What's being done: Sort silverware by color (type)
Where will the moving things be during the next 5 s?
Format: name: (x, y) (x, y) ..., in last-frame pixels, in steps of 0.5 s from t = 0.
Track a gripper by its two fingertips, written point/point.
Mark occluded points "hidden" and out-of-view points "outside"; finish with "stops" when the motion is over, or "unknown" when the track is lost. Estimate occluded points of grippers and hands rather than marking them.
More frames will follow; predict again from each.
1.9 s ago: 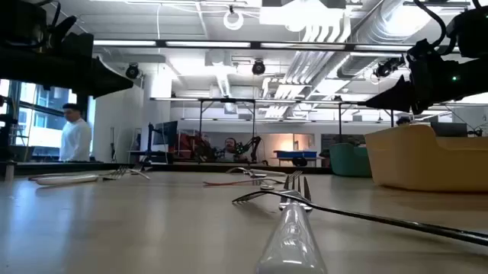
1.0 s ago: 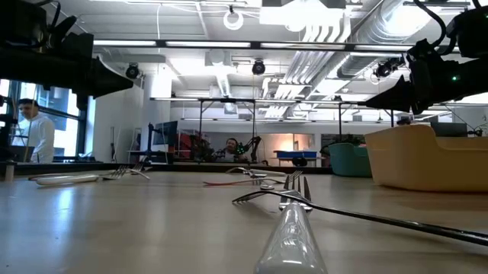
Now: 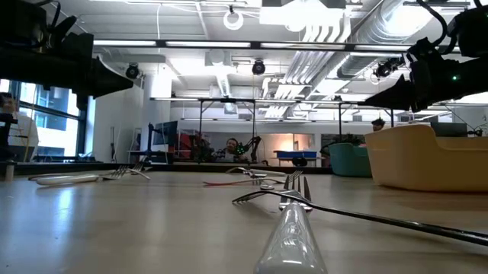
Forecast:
red-handled fork: (244, 182) (244, 182) (244, 182) (244, 182) (244, 182) (244, 182) (244, 182) (244, 182) (242, 182) (245, 173) (265, 152)
silver metal fork: (264, 185) (264, 185) (264, 185) (264, 185) (264, 185) (264, 185) (264, 185) (264, 185) (264, 185) (279, 185) (303, 184)
robot's left gripper: (133, 85)/(133, 85) (133, 82)/(133, 82) (132, 67)/(132, 67) (133, 68)/(133, 68) (134, 79)/(134, 79) (134, 85)/(134, 85) (134, 84)/(134, 84) stops
robot's right gripper: (365, 102)/(365, 102) (372, 14)/(372, 15) (300, 41)/(300, 41) (251, 63)/(251, 64) (235, 100)/(235, 100) (242, 107)/(241, 110) (259, 171)/(254, 171) (251, 180)/(250, 180) (253, 187)/(251, 187) (255, 185)/(255, 185) (265, 124)/(265, 124)

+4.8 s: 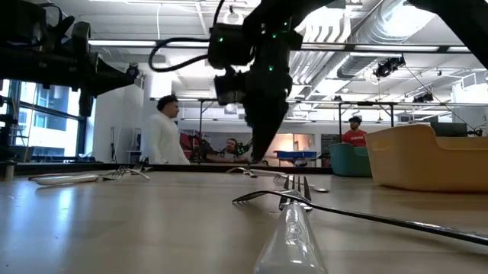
red-handled fork: (249, 161) (289, 139) (330, 118) hidden hidden hidden hidden hidden hidden hidden hidden
robot's left gripper: (134, 82)/(134, 82) (135, 81)/(135, 81) (134, 81)/(134, 81) (134, 81)/(134, 81) (134, 81)/(135, 81) (134, 84)/(134, 84) (133, 82)/(133, 82) (141, 92)/(141, 92) (139, 122)/(140, 121) (120, 142)/(129, 140) (140, 158)/(151, 157)
robot's right gripper: (260, 157)/(260, 157) (307, 91)/(307, 91) (340, 112)/(340, 112) (368, 142)/(368, 142) (360, 155)/(360, 155) (362, 161)/(362, 161) (374, 154)/(374, 153) (321, 106)/(321, 106) (287, 74)/(287, 74) (278, 61)/(278, 61) (277, 59)/(277, 59)

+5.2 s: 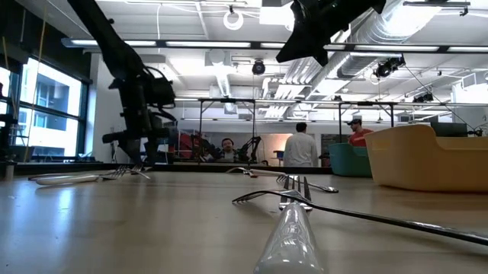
silver metal fork: (137, 169) (161, 147) (185, 125) (201, 27) (201, 17) (201, 19) (270, 32) (356, 48) (456, 120) hidden hidden
cream-handled fork: (126, 173) (120, 172) stops
robot's left gripper: (142, 166)/(153, 165) (151, 171)/(152, 171) (195, 117)/(195, 117) (205, 24)/(205, 24) (206, 12)/(206, 12) (209, 9)/(209, 9) (210, 10)/(208, 4) (211, 19)/(208, 12) (212, 35)/(212, 34) (212, 44)/(212, 43) (197, 71)/(197, 70)
robot's right gripper: (277, 59)/(277, 59) (277, 59)/(277, 59) (261, 43)/(261, 43) (214, 16)/(219, 32) (198, 16)/(204, 29) (195, 20)/(196, 22) (207, 13)/(207, 14) (318, 40)/(318, 40) (463, 129)/(463, 129) outside (454, 135)/(454, 135)

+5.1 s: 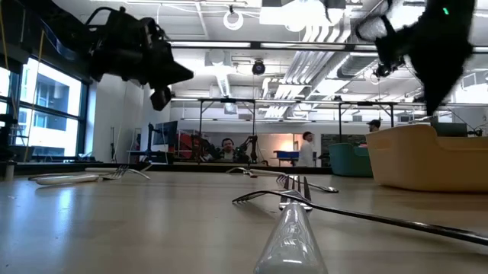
cream-handled fork: (257, 171) (257, 171) (257, 171) (257, 171) (257, 171) (257, 171) (257, 171) (259, 171) (257, 140) (278, 52) hidden
robot's left gripper: (192, 77)/(192, 76) (158, 120)/(158, 119) (157, 123)/(157, 123) (158, 127)/(159, 127) (149, 149)/(149, 149) stops
robot's right gripper: (425, 113)/(426, 114) (341, 64)/(341, 64) (284, 19)/(284, 19) (244, 43)/(244, 43) (252, 87)/(252, 87) (260, 146)/(261, 146) (262, 171)/(268, 172) (267, 173)/(269, 173) (267, 147)/(268, 147) (277, 53)/(278, 54) outside

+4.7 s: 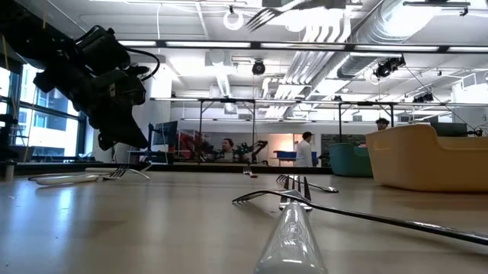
robot's left gripper: (148, 146)/(148, 146) (148, 148)/(148, 148) (149, 152)/(149, 152) (140, 164)/(140, 164) (144, 153)/(144, 153) (105, 124)/(105, 124) outside outside outside outside outside
robot's right gripper: (334, 0)/(335, 1) outside outside outside outside outside (282, 95)/(282, 95) (270, 94)/(270, 94) (270, 92)/(270, 92) (270, 86)/(270, 86) (267, 59)/(267, 59)

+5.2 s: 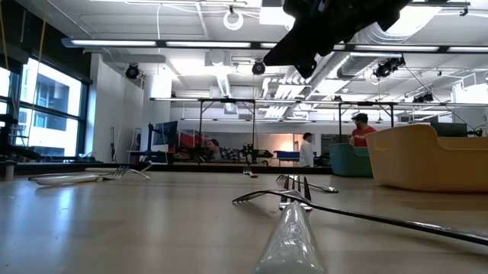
silver metal fork: hidden hidden hidden (211, 27) (216, 18) (217, 12) (221, 11) (231, 8) (324, 26) (423, 79) (467, 135)
robot's left gripper: outside outside outside (182, 22)/(182, 22) (225, 26)/(225, 26) (218, 12)/(218, 12) (221, 15)/(221, 15) (223, 20)/(222, 12) (224, 36)/(223, 27) (222, 46)/(222, 39) (222, 49)/(222, 42)
robot's right gripper: (266, 63)/(266, 63) (264, 63)/(264, 63) (276, 25)/(276, 25) (270, 9)/(270, 9) (260, 4)/(261, 9) outside/(231, 11) (207, 10)/(209, 15) (222, 6)/(222, 6) (323, 28)/(323, 28) (405, 85)/(405, 85) (459, 144)/(459, 144)

